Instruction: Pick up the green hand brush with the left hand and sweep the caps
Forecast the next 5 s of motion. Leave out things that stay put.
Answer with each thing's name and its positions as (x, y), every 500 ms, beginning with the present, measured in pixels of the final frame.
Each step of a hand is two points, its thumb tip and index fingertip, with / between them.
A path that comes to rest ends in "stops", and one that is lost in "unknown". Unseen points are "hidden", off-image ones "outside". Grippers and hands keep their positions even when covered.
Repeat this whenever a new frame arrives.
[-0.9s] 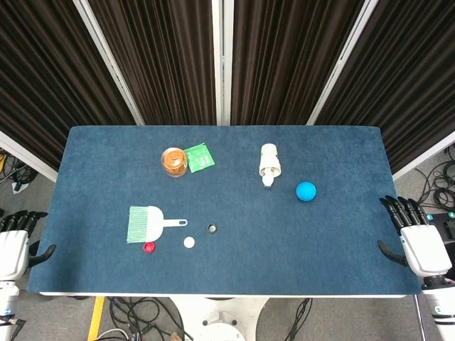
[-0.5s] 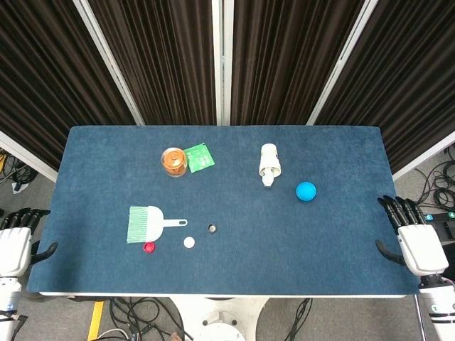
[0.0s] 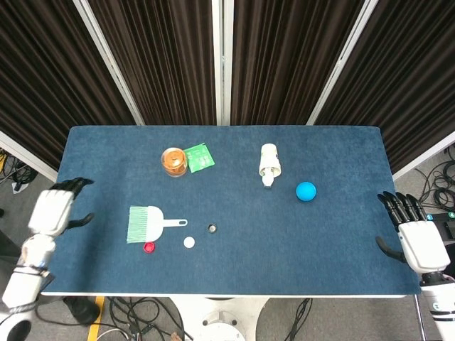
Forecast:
green hand brush: (154, 224) (154, 224) (154, 224) (154, 224) (154, 224) (155, 224) (150, 222) (126, 217) (140, 241) (166, 241) (193, 228)
red bottle cap: (149, 247) (149, 247) (149, 247) hidden hidden hidden (149, 247) (149, 247) (150, 248) hidden (193, 237)
left robot hand: (93, 215)/(93, 182) (147, 211)/(152, 188) (164, 225)/(173, 204) (176, 225)/(182, 210) (177, 225)/(182, 215) (177, 226)/(182, 216) (166, 223)/(175, 204) (134, 210)/(133, 194) (150, 237)/(149, 221) (176, 235)/(175, 220) (203, 222)/(202, 207)
right robot hand: (378, 237)/(378, 195) (384, 240)/(386, 197) (386, 240)/(389, 198) (388, 241)/(392, 198) (389, 241)/(392, 198) (389, 242)/(393, 199) (390, 242)/(394, 198) (387, 239)/(391, 195) (382, 240)/(384, 196) (383, 240)/(385, 197) (387, 241)/(389, 197)

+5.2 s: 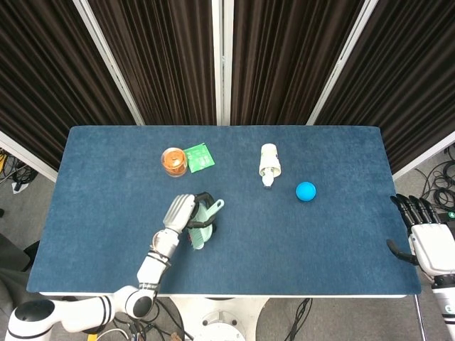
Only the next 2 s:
green hand brush: (203, 223) (198, 235) (211, 230) (213, 219) (155, 210)
red bottle cap: (193, 237) hidden hidden hidden (210, 226)
white bottle cap: (198, 244) hidden hidden (214, 236) (214, 236)
left robot hand: (214, 217)/(213, 202) (210, 228)/(208, 213) (223, 222)/(220, 209) (224, 212)/(222, 198) (169, 213)/(174, 197)

